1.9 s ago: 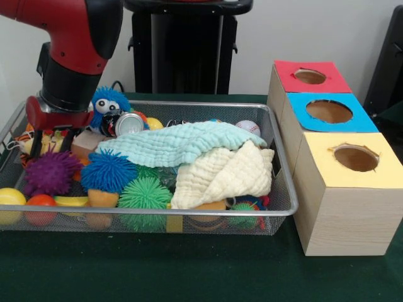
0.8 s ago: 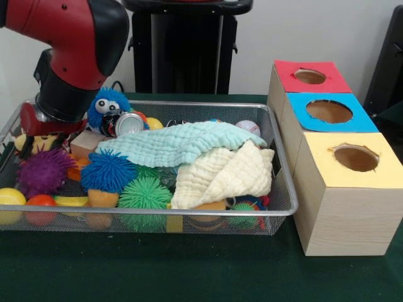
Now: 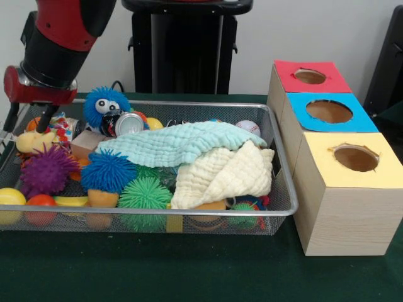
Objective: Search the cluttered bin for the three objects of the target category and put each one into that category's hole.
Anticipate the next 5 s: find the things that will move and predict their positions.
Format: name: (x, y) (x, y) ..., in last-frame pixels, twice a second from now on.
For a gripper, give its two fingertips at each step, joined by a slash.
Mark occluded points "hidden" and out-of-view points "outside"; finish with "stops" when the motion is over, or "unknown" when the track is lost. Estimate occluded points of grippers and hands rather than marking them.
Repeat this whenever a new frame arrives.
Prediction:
gripper: (33, 132)/(10, 133) (31, 129)/(7, 129) (45, 134)/(23, 135) (55, 141)/(34, 143) (65, 145)/(44, 149) (66, 145)/(46, 148) (60, 142)/(41, 146) (51, 141)/(32, 144) (51, 142)/(31, 146) (34, 143)/(34, 143) (34, 146)/(34, 146)

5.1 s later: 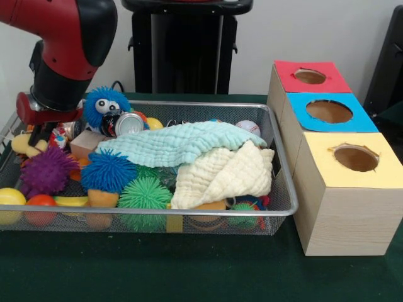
yellow plush toy: (30, 145) (38, 130) (65, 112) (117, 111) (164, 92) (217, 76) (262, 69) (304, 59) (333, 55) (344, 66) (334, 72)
gripper: (35, 146)/(35, 146) (41, 125)/(41, 125) (66, 108)/(66, 108) (114, 105)/(114, 105) (161, 87)/(161, 87) (215, 69)/(215, 69) (266, 63)/(266, 63) (303, 50)/(303, 50) (333, 47)/(333, 47) (346, 61)/(346, 61) (336, 69)/(336, 69)

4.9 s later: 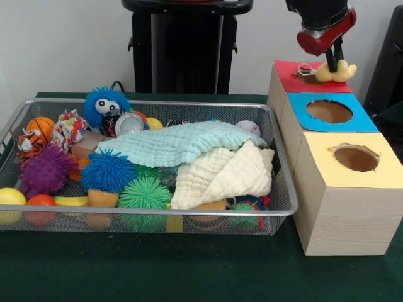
yellow plush toy: (336, 72) (329, 73) (323, 72) (315, 71) (311, 79) (311, 85) (313, 86) (314, 85) (312, 84) (312, 84) (312, 81)
gripper: (338, 68)/(338, 68) (329, 71)/(329, 71) (323, 68)/(323, 68) (313, 66)/(313, 66) (305, 77)/(305, 77) (308, 84)/(308, 84) (311, 83)/(311, 83) (313, 83)/(313, 83) (320, 75)/(308, 87) (320, 75)/(308, 86) (318, 72)/(306, 83)

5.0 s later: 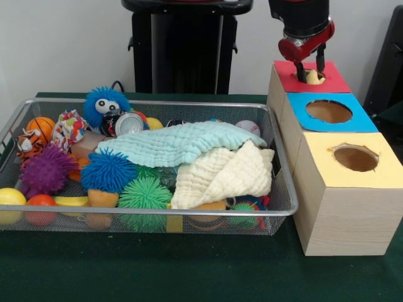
gripper: (318, 72)/(306, 82) (317, 65)/(306, 75) (310, 66)/(297, 75) (274, 67)/(258, 73) (200, 64)/(180, 67) (119, 66)/(96, 67) (80, 85)/(56, 87) (71, 101)/(45, 105) (34, 109)/(11, 117) (5, 116)/outside (5, 115)/outside

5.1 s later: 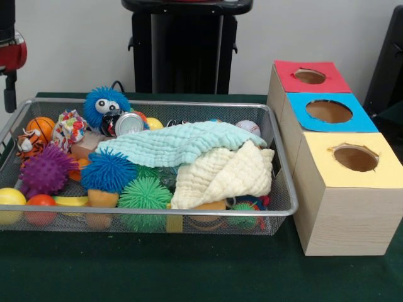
gripper: (3, 114)/outside (2, 115)/outside (4, 116)/outside (17, 127)/outside (35, 141)/(12, 150) (54, 150)/(34, 161) (67, 159)/(49, 170) (75, 167)/(58, 179) (61, 159)/(44, 170) (25, 139)/(4, 148) (20, 137)/outside

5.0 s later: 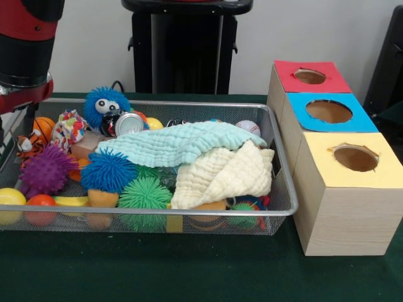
gripper: (20, 137)/outside (27, 140)/(7, 150) (35, 142)/(17, 152) (50, 141)/(34, 152) (58, 141)/(43, 152) (47, 141)/(31, 152) (25, 131)/(7, 142) (22, 130)/(5, 140) (24, 131)/(7, 141) (29, 133)/(12, 144) (30, 135)/(14, 145)

